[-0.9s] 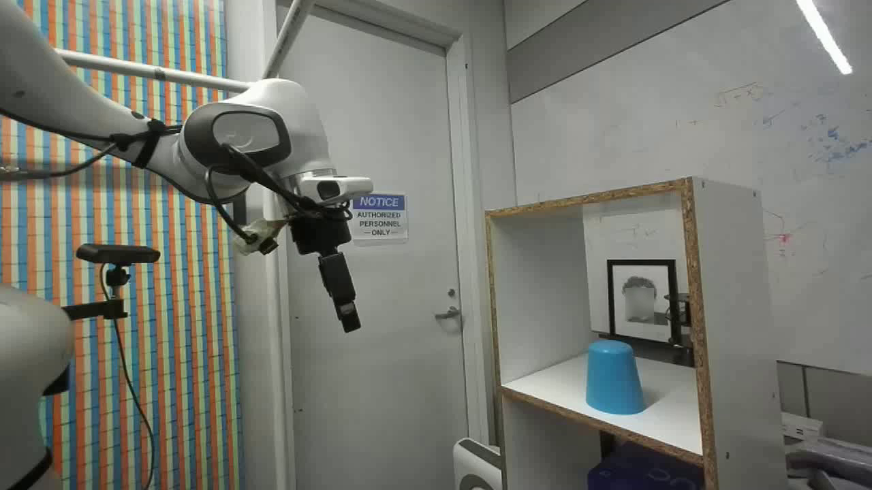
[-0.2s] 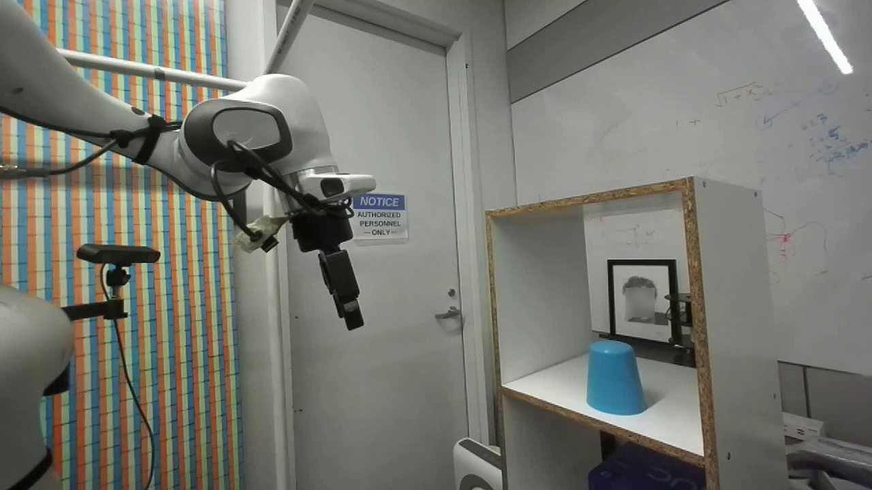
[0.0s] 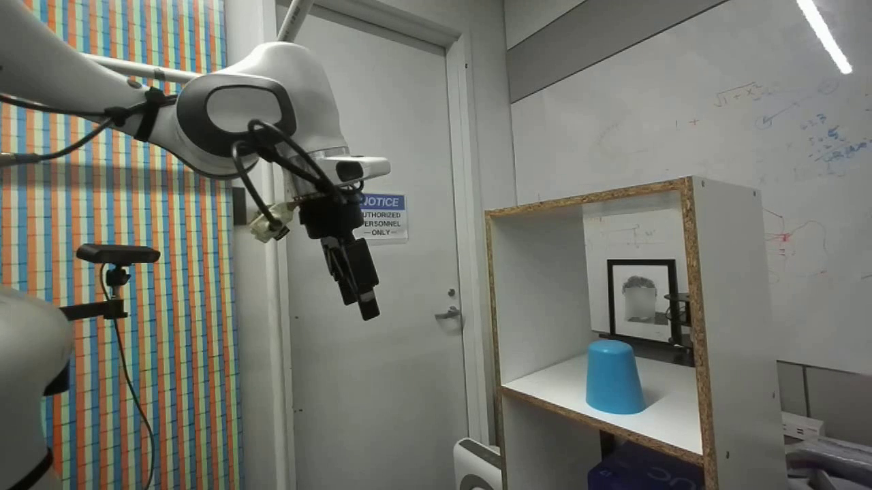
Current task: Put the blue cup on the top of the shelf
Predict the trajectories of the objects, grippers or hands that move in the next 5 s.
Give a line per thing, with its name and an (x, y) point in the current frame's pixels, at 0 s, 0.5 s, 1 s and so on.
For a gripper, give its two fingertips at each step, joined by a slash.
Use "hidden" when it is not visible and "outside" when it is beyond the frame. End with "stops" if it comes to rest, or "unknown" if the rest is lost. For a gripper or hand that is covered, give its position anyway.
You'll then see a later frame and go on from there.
gripper: (372, 317)/(354, 305) (463, 311)/(421, 300) (558, 350)/(506, 336) (573, 393)/(525, 368) (573, 373)/(527, 349) (612, 393)/(560, 358) (617, 396)/(565, 359) (610, 386)/(558, 354) (597, 359)/(542, 338) (644, 367)/(582, 349) (653, 376)/(594, 363)

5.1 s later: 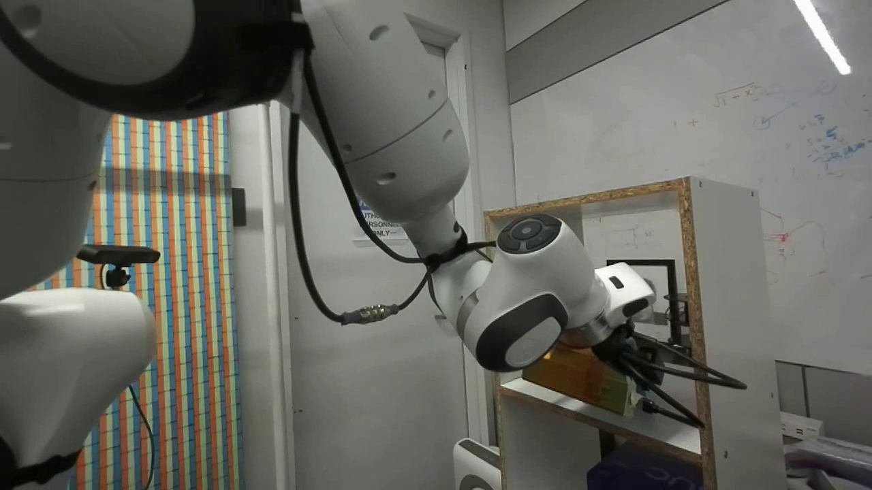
blue cup: hidden hidden (554, 367) (546, 342) (541, 322) (547, 317) (544, 275) (547, 202) (551, 130) (565, 83) (598, 139)
gripper: (645, 380)/(596, 367) (613, 374)/(572, 359) (568, 385)/(532, 369) (538, 362)/(507, 349) (565, 333)/(533, 321) (568, 337)/(535, 323) (568, 291)/(533, 282) (552, 211)/(516, 212) (526, 69)/(491, 86) (600, 91)/(556, 99) (628, 154)/(587, 152)

